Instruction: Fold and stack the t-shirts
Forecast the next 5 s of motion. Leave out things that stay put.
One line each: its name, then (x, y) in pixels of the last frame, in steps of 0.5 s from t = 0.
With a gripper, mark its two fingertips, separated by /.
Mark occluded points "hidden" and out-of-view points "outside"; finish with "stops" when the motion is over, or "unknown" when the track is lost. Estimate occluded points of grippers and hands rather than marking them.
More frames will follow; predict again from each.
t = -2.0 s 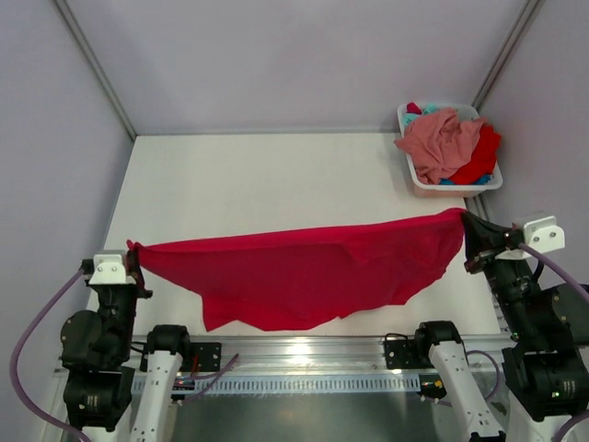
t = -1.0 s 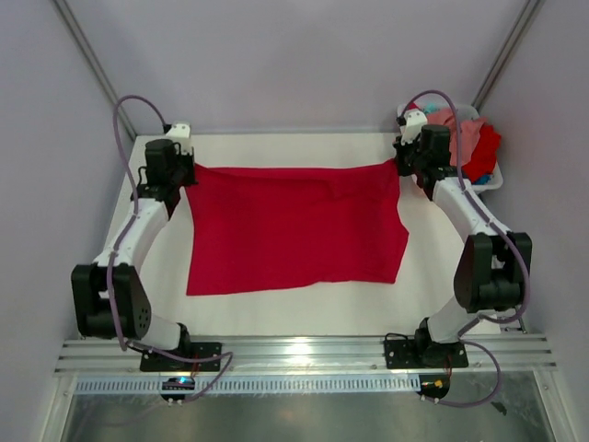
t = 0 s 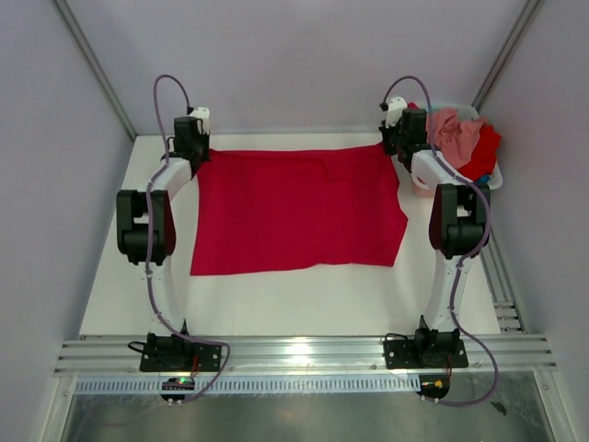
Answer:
robot's left gripper: (202, 151)/(202, 151) (207, 168)/(208, 168) (207, 178)/(220, 182) (223, 194)/(243, 206) (213, 234)/(228, 252) (201, 210)/(226, 222) (200, 192)/(225, 201) (202, 189)/(224, 196) stops
robot's right gripper: (385, 142)/(385, 142) (378, 167)/(379, 167) (371, 178)/(381, 173) (353, 194)/(364, 181) (358, 237)/(368, 221) (359, 204)/(374, 189) (353, 194)/(369, 180) (355, 185)/(373, 172) (361, 176)/(379, 163) (364, 184)/(383, 171) (364, 180)/(384, 169)

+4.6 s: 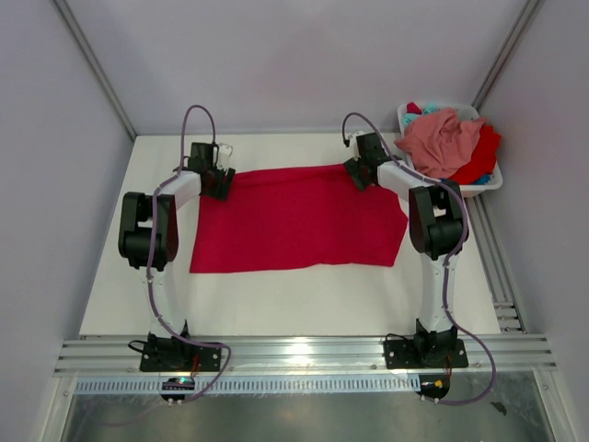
robot's left gripper: (205, 190)/(224, 196) (206, 190)/(224, 196) (206, 190)/(223, 195) (206, 188)/(223, 194) (206, 187)/(223, 193) (209, 182)/(226, 188) (215, 223)/(229, 236) (210, 254)/(219, 270) (215, 246)/(228, 257) (218, 244)/(233, 252) (212, 272)/(224, 281)
robot's right gripper: (364, 183)/(384, 172) (363, 178)/(384, 168) (363, 178)/(383, 169) (368, 187)/(389, 177) (360, 187)/(379, 177) (359, 202)/(377, 190) (359, 229)/(373, 214) (368, 248)/(380, 228) (363, 251)/(374, 234) (357, 246)/(369, 231) (353, 236)/(367, 218)

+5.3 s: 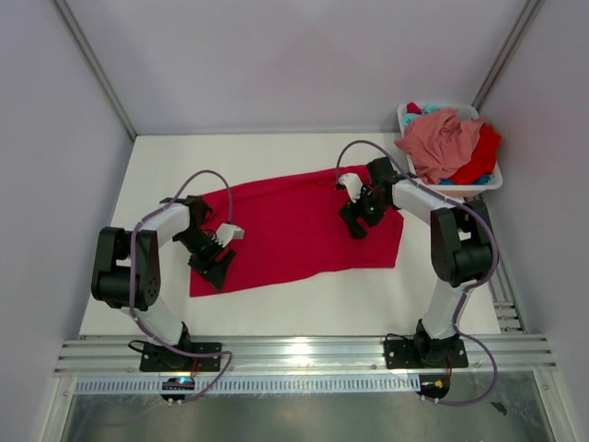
crimson t-shirt: (295, 228) (295, 228) (303, 232) (306, 235) stops
robot's left gripper: (210, 281)/(221, 290) (211, 275)/(222, 284) (213, 260)/(231, 272) (219, 241)/(239, 251) (206, 158)/(235, 168) (216, 184)/(242, 189) (205, 196)/(231, 206) (208, 197)/(231, 209) (202, 208)/(225, 222) (204, 205)/(227, 219) (213, 204)/(233, 219)
robot's right gripper: (352, 237)/(366, 219) (356, 244)/(371, 225) (363, 256)/(379, 236) (365, 253)/(382, 233) (348, 184)/(372, 166) (339, 196)/(361, 181) (348, 204)/(368, 186) (354, 205)/(375, 187) (356, 205)/(377, 187) (353, 205)/(374, 187) (349, 202)/(370, 184)

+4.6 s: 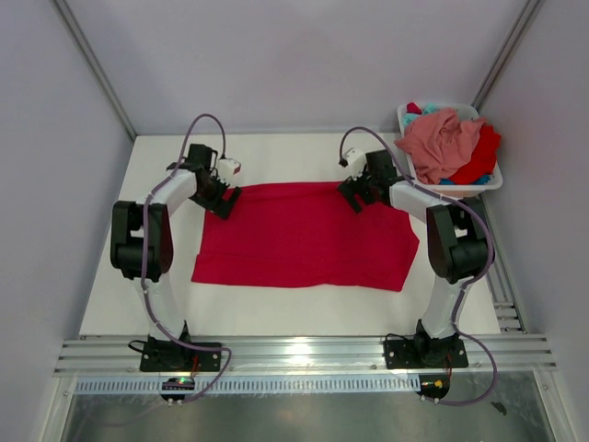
robot's left gripper: (205, 204)/(228, 218) (213, 204)/(233, 219) (214, 204)/(232, 219) (213, 204)/(231, 219) (213, 205)/(231, 219) (213, 205)/(231, 219) (213, 205)/(231, 219) (214, 206)/(231, 219) (214, 206)/(231, 219) (214, 206)/(232, 220) (221, 213)/(225, 216)
robot's right gripper: (352, 204)/(373, 186) (349, 202)/(370, 184) (349, 204)/(369, 186) (366, 196)/(390, 183) (373, 200)/(401, 191) (361, 201)/(389, 196) (356, 203)/(384, 199) (363, 200)/(390, 195) (359, 195)/(386, 193) (360, 200)/(387, 198) (364, 201)/(383, 199)

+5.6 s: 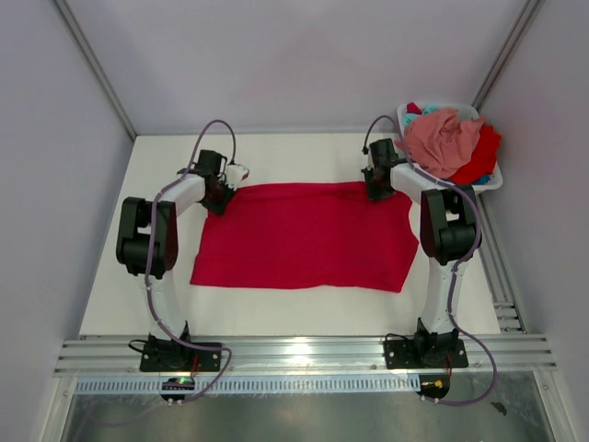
robot's left gripper: (222, 214)/(222, 214) (221, 206)/(221, 206) (216, 187)/(216, 187) (214, 186)/(219, 189) (217, 189)/(220, 191) (213, 191)/(218, 194) (206, 200)/(212, 206) (206, 202)/(212, 207) (206, 199)/(212, 204) (204, 195)/(211, 201) (204, 192)/(211, 197)
robot's right gripper: (374, 200)/(374, 200) (372, 196)/(372, 196) (370, 173)/(371, 173) (372, 179)/(372, 179) (372, 180)/(372, 180) (373, 183)/(373, 183) stops

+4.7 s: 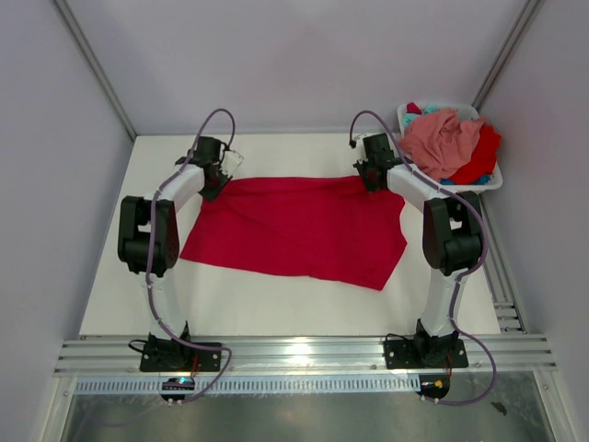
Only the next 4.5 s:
crimson t-shirt: (301, 229) (301, 229) (301, 229) (301, 229) (303, 225) (305, 216) (308, 208) stops
robot's left gripper: (204, 193)/(210, 198) (205, 193)/(212, 198) (209, 194)/(215, 198) (209, 195)/(213, 198) (211, 196)/(211, 196) (206, 179)/(206, 179) (201, 171)/(201, 171) (201, 171)/(201, 171) (202, 179)/(202, 179) (203, 176)/(203, 176)
robot's right gripper: (373, 185)/(373, 185) (373, 186)/(373, 186) (373, 187)/(373, 186) (373, 187)/(373, 187) (373, 187)/(373, 187) (378, 169)/(378, 169) (384, 143)/(384, 143) (361, 165)/(361, 165) (372, 150)/(372, 150) (371, 148)/(371, 147)

